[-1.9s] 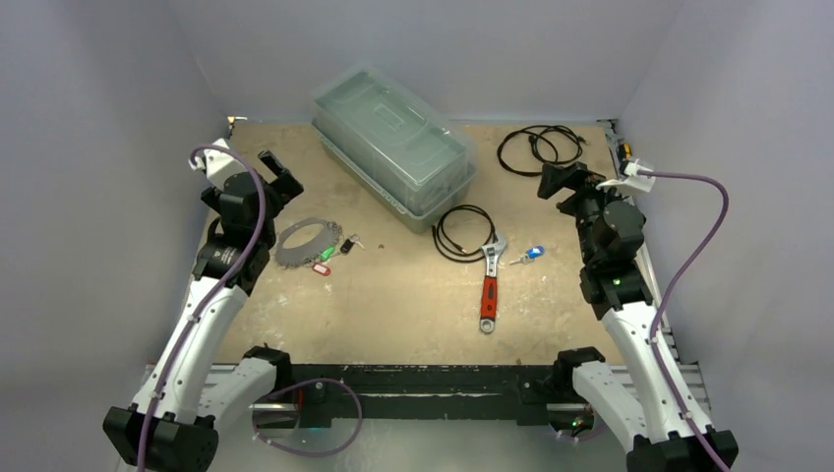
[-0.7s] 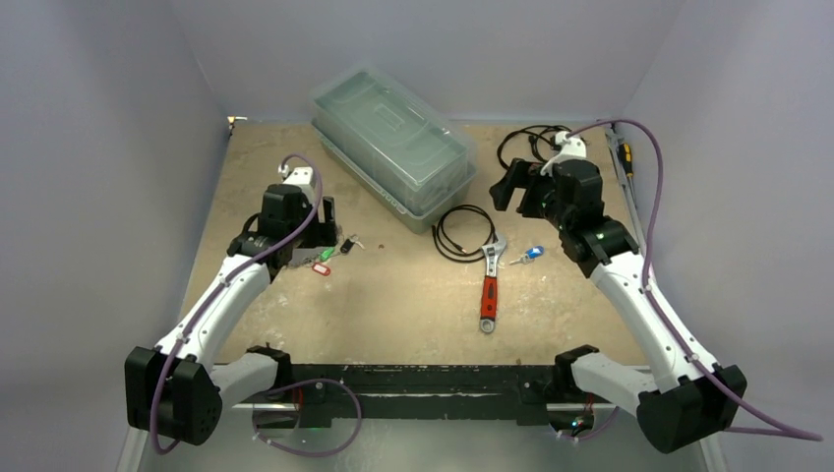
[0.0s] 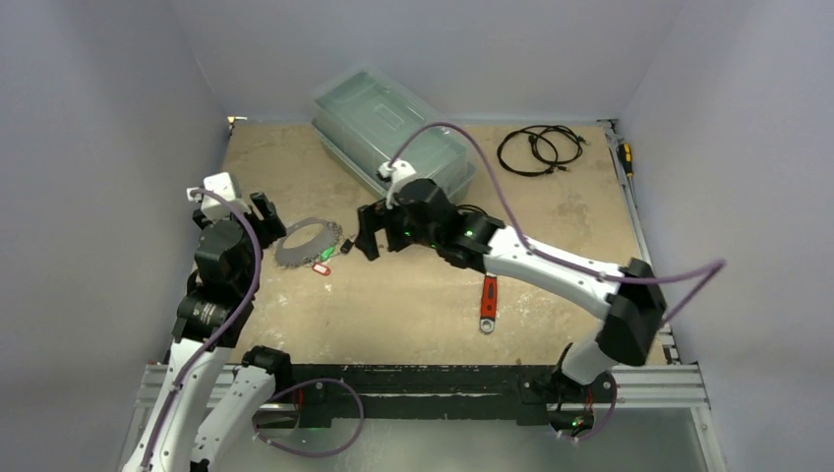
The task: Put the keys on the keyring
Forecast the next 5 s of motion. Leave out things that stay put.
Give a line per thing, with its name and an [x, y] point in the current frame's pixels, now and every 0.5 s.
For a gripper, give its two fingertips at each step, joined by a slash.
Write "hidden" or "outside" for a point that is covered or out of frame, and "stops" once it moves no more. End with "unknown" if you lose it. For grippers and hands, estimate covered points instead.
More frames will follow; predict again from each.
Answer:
large metal keyring with tagged keys: [309, 243] [309, 243] [309, 243] [312, 245] [331, 254] [366, 267] [387, 283] [387, 283] [387, 283] [388, 287] [393, 299]
robot's left gripper: [237, 212]/[269, 203] [213, 218]/[246, 205] [214, 218]/[247, 205] [220, 217]/[252, 205] stops
robot's right gripper: [358, 240]/[390, 223] [306, 241]/[325, 229] [297, 242]/[311, 233] [301, 245]/[315, 235] [337, 261]/[352, 250] [372, 282]/[386, 270] [390, 302]/[404, 289] [377, 317]/[388, 302] [356, 292]/[372, 278] [355, 283]/[380, 265] [366, 288]/[384, 275]

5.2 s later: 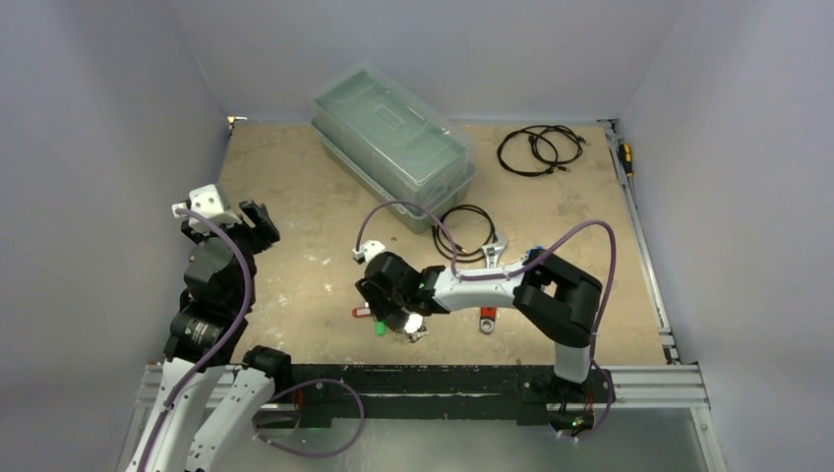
large metal keyring with tagged keys: [396, 305] [396, 321] [396, 321] [396, 321] [396, 321] [396, 321] [396, 321] [394, 301] [403, 299] [409, 297] [401, 286]
robot's left gripper: [229, 215]/[261, 204] [230, 215]/[262, 205] [237, 213]/[270, 204] [239, 213]/[271, 205] [239, 213]/[271, 205] [240, 213]/[272, 205] [240, 213]/[272, 205] [252, 209]/[284, 205] [331, 213]/[350, 229] [368, 246]/[375, 266] [373, 264]/[375, 281]
robot's right gripper: [372, 309]/[387, 296] [382, 318]/[408, 300] [410, 311]/[434, 302] [385, 286]/[401, 274] [381, 286]/[390, 278] [379, 285]/[385, 279] [382, 282]/[382, 282] [382, 262]/[382, 262] [398, 269]/[398, 269] [411, 270]/[411, 270] [402, 274]/[402, 274]

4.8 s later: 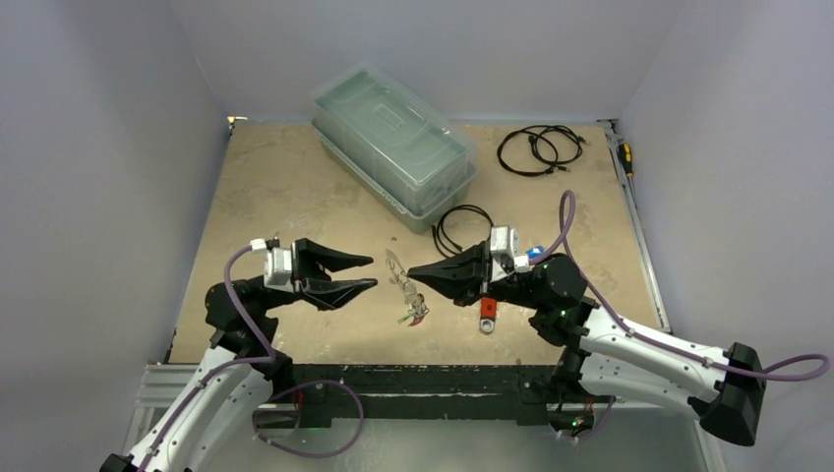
large metal keyring with tagged keys: [405, 284] [392, 291] [391, 301] [395, 299] [370, 364] [371, 364] [371, 364] [371, 364] [361, 365] [358, 358] [376, 342]
robot's left gripper: [373, 259]/[375, 278] [376, 268]/[377, 282] [378, 269]/[378, 281] [379, 271]/[380, 281] [377, 261]/[380, 271] [328, 218]/[346, 231] [307, 216]/[328, 225] stops
robot's right gripper: [409, 272]/[409, 272] [394, 279]/[394, 279] [388, 279]/[388, 279] [384, 278]/[384, 278] [379, 264]/[379, 264] [380, 300]/[392, 269] [374, 370]/[375, 335] [359, 360]/[363, 321] [351, 350]/[353, 322] [357, 332]/[358, 324] [398, 316]/[400, 308]

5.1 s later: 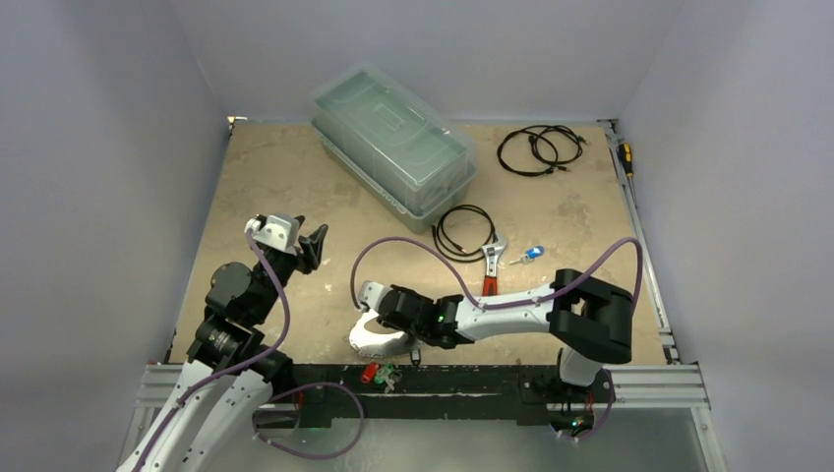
large metal keyring with tagged keys: [383, 338] [393, 333] [394, 332] [394, 332] [394, 331] [394, 330] [395, 329] [379, 302] [393, 300] [393, 291] [396, 286]
robot's left gripper: [305, 215]/[325, 224] [305, 216]/[325, 224] [305, 216]/[325, 224] [304, 215]/[324, 224] [305, 217]/[325, 225] [304, 217]/[324, 226] [326, 223]/[342, 234] [365, 245]/[373, 262] [380, 260]/[383, 273] [388, 267]/[389, 274] [390, 265]/[391, 275]
robot's right gripper: [405, 313]/[411, 299] [383, 321]/[393, 289] [359, 320]/[362, 298] [357, 322]/[358, 309] [354, 320]/[355, 314] [356, 317]/[356, 317] [363, 302]/[363, 302] [376, 285]/[376, 285] [389, 275]/[389, 275] [392, 267]/[392, 267] [393, 265]/[393, 265]

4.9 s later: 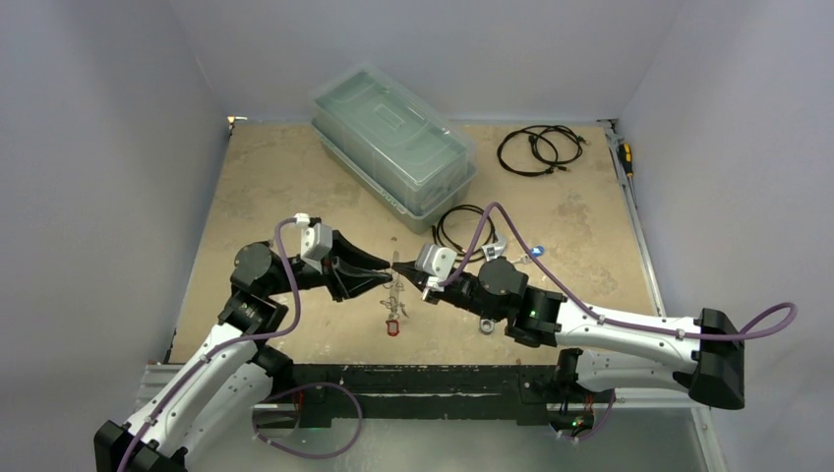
large metal keyring with tagged keys: [394, 287] [404, 282] [392, 289] [396, 288] [393, 289] [388, 294] [381, 297] stops
robot's left gripper: [390, 265]/[391, 275] [389, 262]/[392, 277] [385, 255]/[390, 278] [386, 257]/[390, 276] [386, 271]/[387, 275] [385, 274]/[385, 276] [380, 279]/[380, 281] [375, 284]/[375, 287] stops
robot's right gripper: [392, 265]/[392, 265] [395, 263]/[395, 263] [393, 267]/[393, 267] [391, 272]/[391, 272] [388, 272]/[388, 272] [385, 273]/[385, 273] [400, 273]/[408, 248] [397, 300]/[398, 280] [389, 293]/[389, 279] [385, 292]/[385, 279] [382, 291]/[382, 280]

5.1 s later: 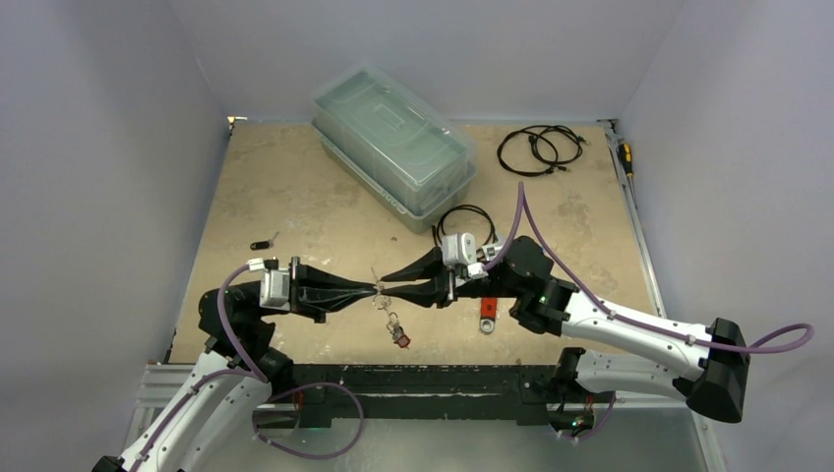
large metal keyring with tagged keys: [384, 301] [382, 300] [379, 297] [378, 294] [378, 291] [381, 288] [398, 286] [404, 289] stops
robot's left gripper: [375, 286]/[375, 288] [375, 284]/[376, 286] [374, 282]/[374, 285] [373, 282]/[373, 285] [372, 282]/[373, 284] [365, 262]/[371, 282] [368, 253]/[375, 274] [390, 261]/[393, 280] [392, 267]/[394, 279] [391, 267]/[393, 278] [383, 261]/[386, 279]
robot's right gripper: [381, 290]/[381, 280] [378, 287]/[378, 280] [378, 282]/[378, 276] [378, 282]/[379, 278] [376, 279]/[376, 279] [379, 268]/[379, 268] [392, 270]/[392, 270] [397, 276]/[397, 276] stops

